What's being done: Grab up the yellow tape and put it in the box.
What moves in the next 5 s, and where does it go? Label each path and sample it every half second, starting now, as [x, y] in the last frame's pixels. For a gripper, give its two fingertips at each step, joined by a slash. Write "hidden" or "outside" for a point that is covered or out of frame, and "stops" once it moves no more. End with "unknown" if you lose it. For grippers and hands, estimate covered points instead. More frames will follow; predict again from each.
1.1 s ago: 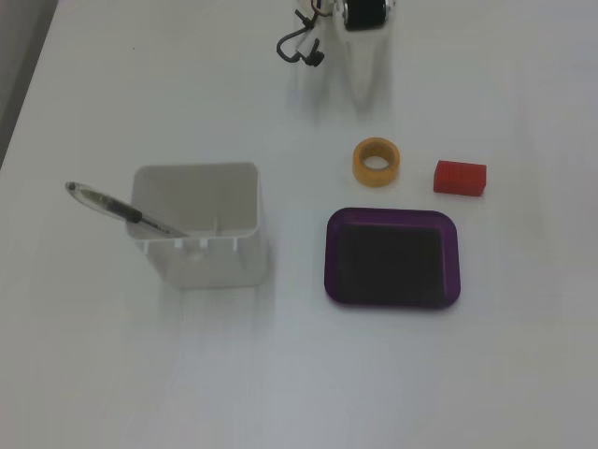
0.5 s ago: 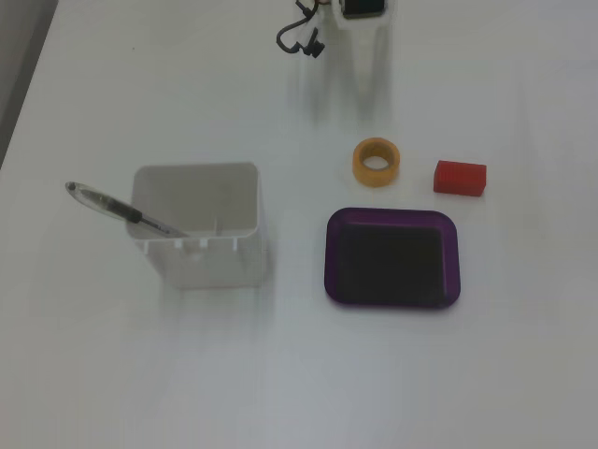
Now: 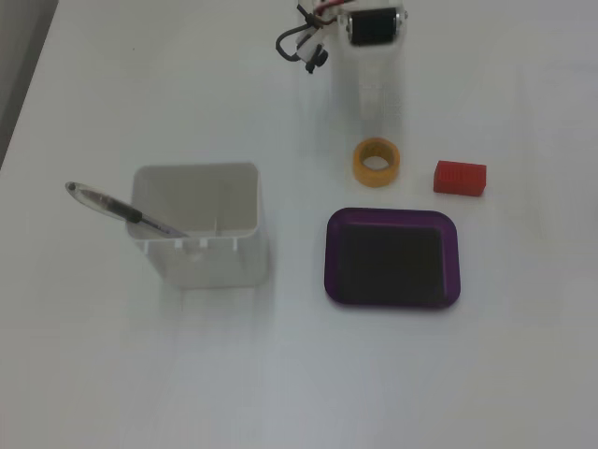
yellow tape roll: [376, 162] [376, 162] [375, 161] [383, 155] [410, 166] [443, 217] [417, 250] [413, 260] stops
gripper: [366, 96]/[369, 109] [368, 120]/[371, 138] [366, 132]/[369, 150] [368, 141]/[369, 146] [424, 123]/[424, 123] [464, 182]/[465, 182] [416, 231]/[416, 232] [410, 221]/[415, 229] [429, 139]/[436, 145] [411, 7]/[422, 11] [359, 65]/[364, 72]

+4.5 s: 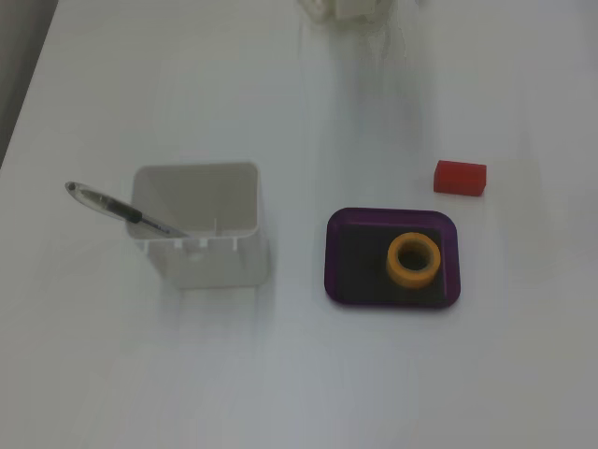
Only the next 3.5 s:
gripper: [411, 7]/[422, 11] [359, 65]/[364, 72] [353, 81]/[357, 90] [353, 91]/[357, 98] [352, 91]/[352, 92] stops

